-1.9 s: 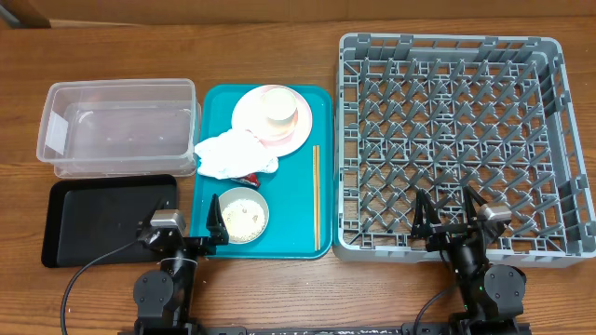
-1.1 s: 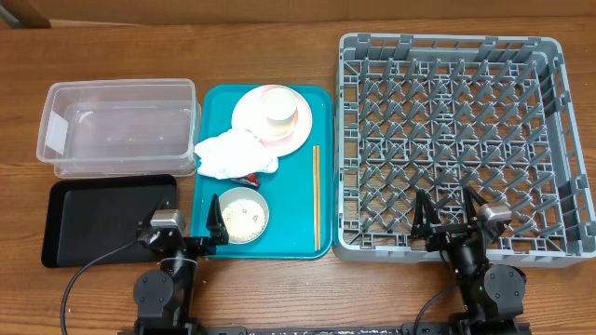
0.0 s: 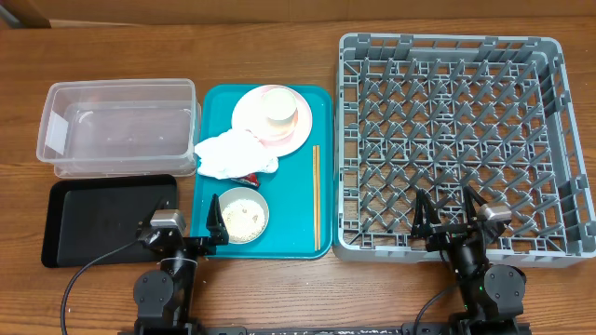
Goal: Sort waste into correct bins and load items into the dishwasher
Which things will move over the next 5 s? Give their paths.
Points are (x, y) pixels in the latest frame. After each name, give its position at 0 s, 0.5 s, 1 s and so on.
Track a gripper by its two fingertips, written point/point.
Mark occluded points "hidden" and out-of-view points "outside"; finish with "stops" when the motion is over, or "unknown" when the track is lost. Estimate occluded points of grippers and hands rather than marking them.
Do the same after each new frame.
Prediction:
crumpled white napkin: (236, 154) (236, 154) (236, 154) (236, 154) (236, 154) (235, 153) (233, 148) (231, 143) (184, 112) (146, 110) (147, 128)
robot's left gripper: (166, 198)/(214, 196) (166, 198)/(214, 196) (166, 197)/(214, 196) (167, 197)/(219, 200) (206, 158)/(221, 156) (212, 163)/(236, 160) (223, 161)/(250, 159) (237, 150)/(238, 150) (198, 103)/(198, 103) (135, 105)/(135, 105) (131, 134)/(164, 117)

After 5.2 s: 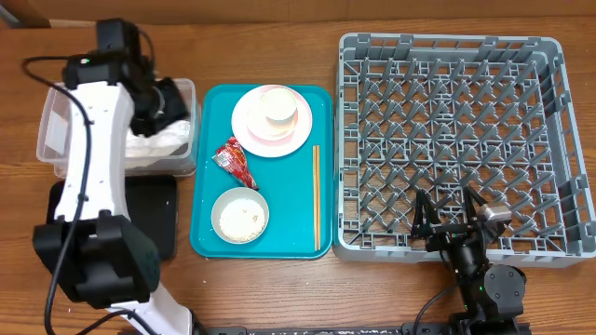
red snack wrapper: (236, 163) (236, 163) (236, 163) (240, 160) (237, 121) hidden hidden hidden (131, 145) stops
robot's left gripper: (165, 124)/(185, 113) (253, 167)/(261, 166) (239, 173)/(251, 170) (244, 175)/(245, 175) (217, 102)/(217, 102) (139, 124)/(140, 124) (156, 141)/(179, 126) (252, 185)/(277, 183) (260, 231)/(285, 232) (263, 221)/(281, 222) (266, 214)/(277, 215)

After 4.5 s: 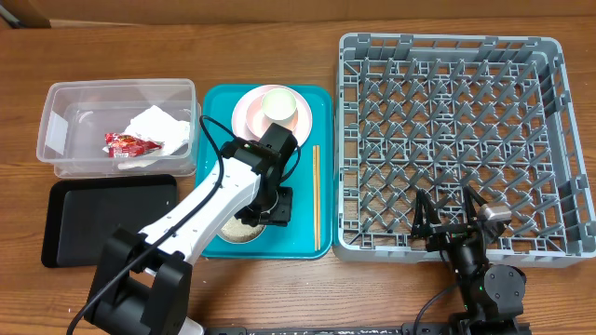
small grey bowl: (240, 215) (240, 216) (240, 217) (242, 205) (216, 189) (154, 189) (123, 190) (114, 184) (114, 174) (120, 174) (170, 175)
white rice: (241, 220) (241, 220) (241, 221) (242, 210) (216, 195) (156, 194) (125, 210) (118, 228) (122, 224) stops
robot's left gripper: (263, 221)/(281, 222) (266, 214)/(277, 215) (266, 222)/(271, 222) (270, 212)/(271, 212) (261, 194)/(261, 194) (171, 162)/(171, 162) (114, 181)/(114, 181) (110, 176)/(110, 176) (109, 171)/(109, 171) (111, 172)/(111, 172) (162, 158)/(162, 158)

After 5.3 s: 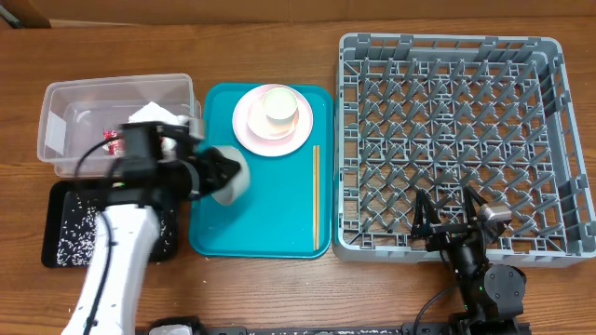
small grey bowl: (225, 175) (235, 187) (243, 198) stops
robot's left gripper: (237, 166)/(237, 166) (267, 200)/(267, 200) (231, 164)/(231, 164) (174, 148)/(174, 148) (169, 153)/(169, 153) (199, 140)/(203, 138) (186, 164)/(229, 144) (186, 164)/(229, 144) (187, 163)/(230, 144) (187, 163)/(230, 144) (173, 153)/(214, 130)
robot's right gripper: (416, 196)/(461, 189) (416, 196)/(461, 189) (416, 196)/(461, 189) (416, 196)/(461, 189) (416, 196)/(461, 189) (416, 196)/(461, 189) (416, 195)/(462, 189) (409, 199)/(449, 186) (401, 142)/(445, 144) (261, 181)/(295, 166) (262, 199)/(276, 191)

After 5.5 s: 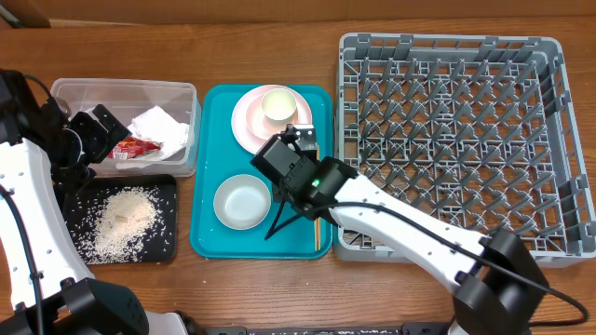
wooden chopstick: (315, 198) (315, 198) (315, 198) (312, 198) (310, 198) (313, 191) (328, 171) (360, 151) (352, 154) (354, 154) hidden
robot's right gripper: (291, 182)/(306, 179) (307, 178)/(321, 178) (301, 181)/(319, 181) (301, 180)/(324, 180) (300, 187)/(317, 187) (309, 187)/(310, 187) (310, 168)/(310, 168) (361, 130)/(362, 130) (354, 137)/(354, 137) (354, 136)/(359, 136) (331, 144)/(342, 143)

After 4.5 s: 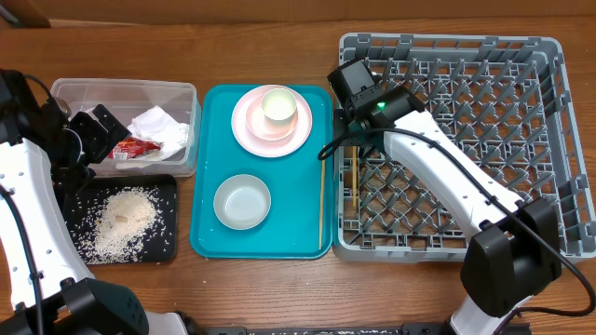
wooden chopstick: (322, 197) (322, 197) (322, 197) (322, 197) (321, 197) (315, 197) (310, 197) (308, 194) (310, 185) (347, 154) (361, 144)
robot's right gripper: (354, 136)/(359, 136) (331, 144)/(342, 143) (280, 182)/(306, 178) (291, 183)/(320, 183) (301, 190)/(326, 190) (300, 193)/(322, 195) (305, 194)/(317, 194) (310, 193)/(313, 193) (314, 182)/(314, 182) (351, 136)/(351, 136) (364, 136)/(364, 136)

